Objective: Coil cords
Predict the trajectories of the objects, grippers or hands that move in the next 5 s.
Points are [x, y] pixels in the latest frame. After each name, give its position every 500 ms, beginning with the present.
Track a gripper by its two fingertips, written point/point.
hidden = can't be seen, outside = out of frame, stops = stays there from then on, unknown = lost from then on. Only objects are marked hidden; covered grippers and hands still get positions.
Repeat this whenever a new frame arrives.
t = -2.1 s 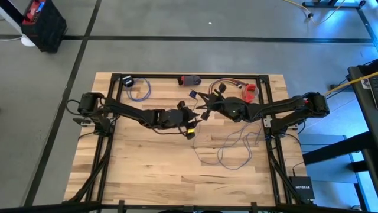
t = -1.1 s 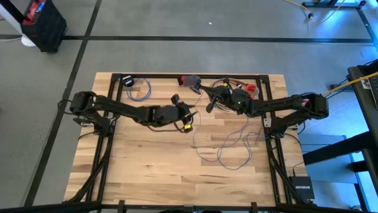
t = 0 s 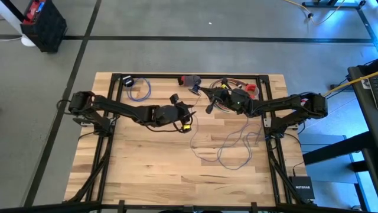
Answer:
small dark blue spool: [196, 89] [196, 89] [196, 89] [194, 91] [194, 94] [197, 99] [196, 102] [193, 104] [192, 105] stops
robot's left gripper: [193, 106]/[196, 111] [192, 104]/[194, 108] [194, 106]/[196, 109] [197, 107]/[197, 108] [192, 105]/[192, 105] [184, 105]/[184, 105] [183, 104]/[183, 104] [193, 107]/[193, 107] [196, 107]/[197, 108] stops
robot's right gripper: [201, 88]/[201, 88] [201, 88]/[201, 88] [201, 88]/[201, 88] [200, 89]/[200, 89] [199, 92]/[199, 92] [204, 98]/[204, 98] [204, 102]/[204, 102] [198, 102]/[198, 102] stops

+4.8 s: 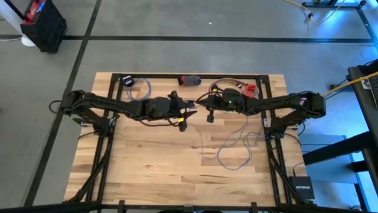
long thin grey-blue wire: [227, 142] [227, 142] [228, 142] [227, 141] [227, 140] [227, 138] [227, 136] [225, 136] [223, 136] [224, 138] [224, 139]
robot's left gripper: [195, 105]/[196, 110] [197, 104]/[199, 109] [194, 111]/[195, 117] [186, 113]/[187, 119] [179, 118]/[180, 124] [199, 111]/[200, 118] [200, 117]/[199, 124] [158, 134]/[159, 140] [158, 111]/[161, 116] [185, 103]/[186, 109] [189, 105]/[189, 110]

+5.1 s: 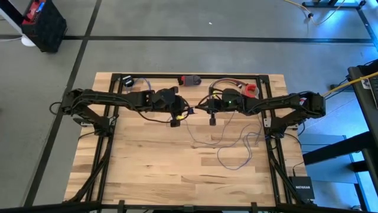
small dark blue spool: [190, 110] [193, 109] [195, 106] [197, 103] [199, 100] stops
robot's left gripper: [189, 106]/[189, 109] [191, 106]/[191, 106] [195, 95]/[195, 95] [195, 97]/[195, 97] [195, 97]/[195, 97] [196, 98]/[196, 98] [196, 95]/[197, 95] [195, 93]/[195, 93] [194, 95]/[194, 95] stops
robot's right gripper: [196, 107]/[196, 107] [209, 107]/[210, 102] [206, 119]/[207, 113] [201, 119]/[203, 115] [201, 119]/[202, 115] [202, 108]/[202, 108] [196, 109]/[196, 109] [191, 111]/[191, 111] [191, 113]/[191, 113] [194, 114]/[194, 114] [213, 124]/[213, 119]

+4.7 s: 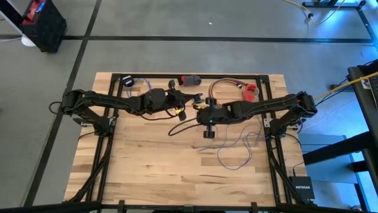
small dark blue spool: [197, 98] [197, 99] [197, 100] [198, 100] [200, 101] [202, 100] [202, 99] [202, 100] [201, 103] [200, 107] [200, 111]
robot's left gripper: [194, 96]/[194, 96] [194, 96]/[194, 96] [194, 97]/[194, 97] [194, 97]/[194, 97] [195, 96]/[195, 96] [198, 96]/[198, 96] [197, 95]/[197, 95] [197, 96]/[197, 96] [197, 98]/[197, 98] [199, 109]/[199, 109] [199, 116]/[199, 116]
robot's right gripper: [200, 119]/[200, 118] [218, 122]/[219, 115] [209, 113]/[212, 107] [204, 122]/[206, 116] [202, 118]/[202, 118] [197, 111]/[197, 111] [191, 108]/[191, 108] [190, 109]/[190, 109] [203, 127]/[203, 124] [218, 121]/[220, 113] [208, 117]/[208, 113]

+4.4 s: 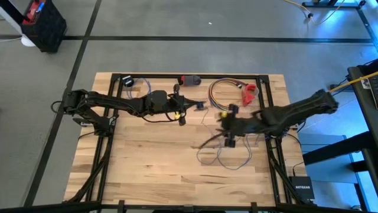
small dark blue spool: [200, 106] [200, 110] [200, 115] [200, 120] [201, 107] [201, 93] [199, 96] [199, 96] [199, 97] [201, 100] [200, 105]
robot's left gripper: [198, 104]/[198, 104] [199, 117]/[199, 117] [198, 115]/[198, 115] [199, 115]/[199, 115] [192, 105]/[193, 109] [202, 110]/[203, 115] [201, 118]/[201, 121] [203, 117]/[203, 120] [205, 118]/[205, 118] [193, 107]/[193, 107] [184, 98]/[184, 99]
robot's right gripper: [216, 128]/[217, 120] [208, 116]/[209, 111] [209, 119]/[209, 115] [204, 117]/[204, 117] [208, 100]/[208, 100] [205, 92]/[205, 92] [204, 94]/[204, 94] [204, 94]/[204, 94] [204, 94]/[204, 94] [207, 98]/[207, 98] [206, 104]/[206, 104]

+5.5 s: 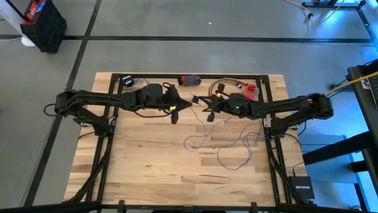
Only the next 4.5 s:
small dark blue spool: [196, 99] [192, 96] [195, 91] [198, 83] [200, 93] [196, 97] [193, 90] [197, 80] [199, 75] [199, 76]
long thin grey-blue wire: [224, 138] [224, 138] [224, 137] [224, 134] [224, 133] [222, 132] [225, 133] [226, 131] stops
robot's left gripper: [192, 104]/[192, 105] [199, 107]/[199, 107] [200, 105]/[200, 105] [199, 106]/[199, 106] [183, 96]/[183, 96] [178, 97]/[178, 97] [195, 103]/[195, 103] [199, 104]/[199, 104] [198, 108]/[198, 108] [201, 107]/[202, 112]
robot's right gripper: [199, 97]/[199, 97] [196, 95]/[196, 95] [201, 87]/[201, 87] [205, 80]/[205, 80] [204, 91]/[204, 91] [199, 95]/[199, 95] [194, 91]/[194, 91] [198, 84]/[198, 84] [206, 72]/[206, 72] [205, 75]/[205, 75]

